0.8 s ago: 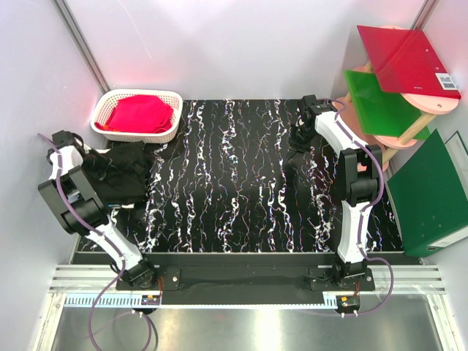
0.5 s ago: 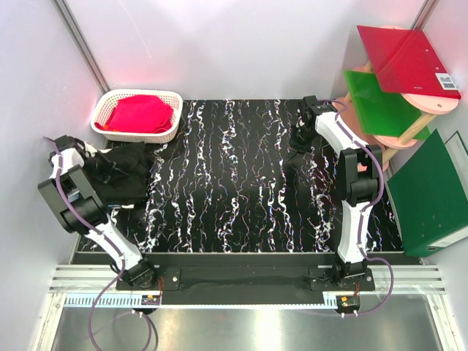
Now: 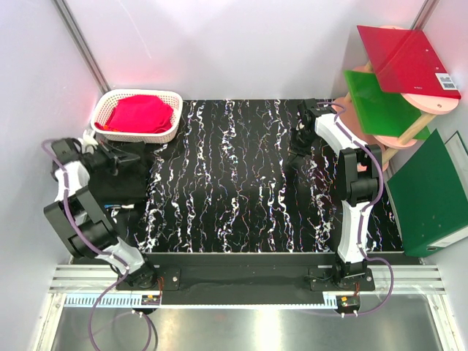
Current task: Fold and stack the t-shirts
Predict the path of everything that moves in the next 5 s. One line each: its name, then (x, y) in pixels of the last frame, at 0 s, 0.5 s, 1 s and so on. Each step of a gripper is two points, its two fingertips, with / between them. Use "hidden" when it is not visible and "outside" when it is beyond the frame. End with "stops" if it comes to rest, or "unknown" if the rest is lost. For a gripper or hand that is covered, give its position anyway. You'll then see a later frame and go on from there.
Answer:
left gripper: (138, 157)/(116, 174) (138, 149)/(127, 170) (131, 154)/(116, 172) (127, 158)/(108, 174) (120, 158)/(101, 172) (106, 164)/(94, 174) (104, 169)/(92, 175) (112, 168)/(96, 175) (121, 165)/(104, 172) (119, 161)/(104, 166) (118, 155)/(98, 160)

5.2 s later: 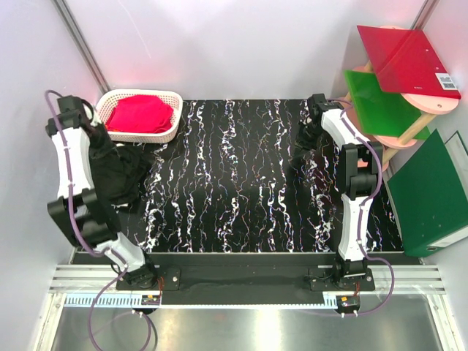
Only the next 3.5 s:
left gripper: (118, 153)/(96, 158) (117, 152)/(98, 158) (136, 151)/(121, 159) (127, 142)/(111, 149) (115, 157)/(99, 169) (108, 162)/(95, 168) (114, 160)/(98, 169) (164, 104)/(170, 130)
right gripper: (295, 146)/(309, 150) (296, 149)/(309, 153) (296, 148)/(309, 152) (296, 148)/(309, 152) (295, 150)/(309, 154) (295, 147)/(309, 151) (295, 147)/(309, 151) (297, 123)/(309, 128)

